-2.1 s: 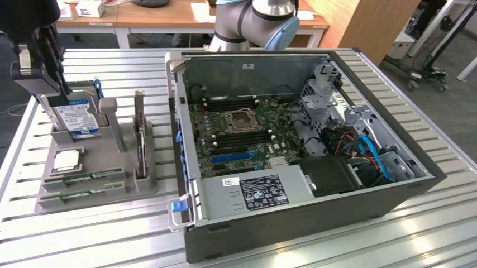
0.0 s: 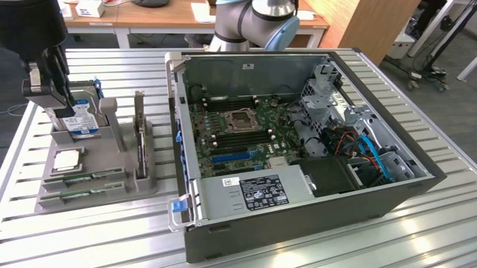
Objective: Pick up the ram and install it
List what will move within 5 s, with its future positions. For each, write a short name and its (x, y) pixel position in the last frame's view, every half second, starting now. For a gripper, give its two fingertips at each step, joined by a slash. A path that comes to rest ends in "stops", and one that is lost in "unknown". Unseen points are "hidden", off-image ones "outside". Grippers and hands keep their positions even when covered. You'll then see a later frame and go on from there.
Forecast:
gripper: (67, 106)/(66, 115) (69, 109)/(68, 118) (70, 112)/(69, 121) (70, 113)/(69, 121) (69, 115)/(68, 123) (67, 117)/(66, 126) (66, 119)/(65, 128) (66, 119)/(65, 129) (68, 122)/(67, 131) (69, 125)/(68, 134) (71, 128)/(70, 137)

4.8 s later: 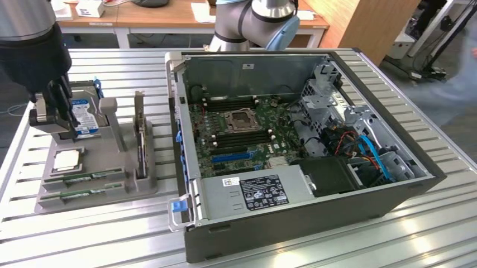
gripper: (70, 127)/(69, 136) (72, 130)/(71, 139) (73, 132)/(72, 141) (72, 132)/(72, 141) (72, 135)/(71, 144) (71, 140)/(70, 149) (70, 140)/(70, 150) (72, 143)/(71, 152) (73, 146)/(73, 155) (75, 149)/(74, 158) (76, 150)/(75, 160)

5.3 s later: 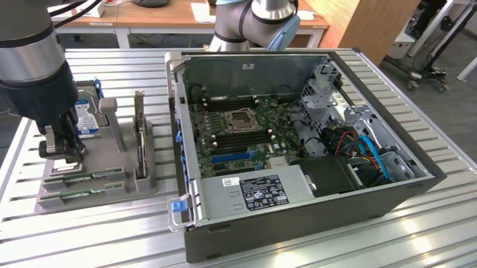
gripper: (76, 151)/(75, 160) (75, 153)/(75, 163) (75, 156)/(74, 166) (75, 157)/(74, 166) (77, 160)/(76, 169) (79, 164)/(79, 174) (80, 166)/(80, 175) (80, 168)/(79, 177) stops

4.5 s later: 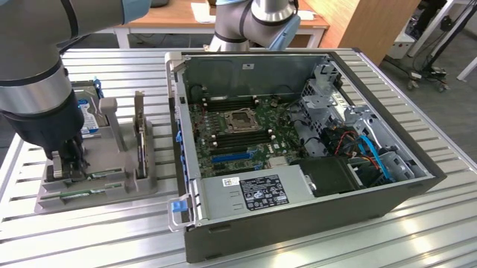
gripper: (80, 169)/(80, 179) (81, 171)/(81, 181) (82, 173)/(82, 183) (83, 173)/(82, 183) (82, 174)/(82, 184) (83, 175)/(83, 185) (84, 177)/(84, 186) (85, 178)/(84, 188) (85, 179)/(85, 188) stops

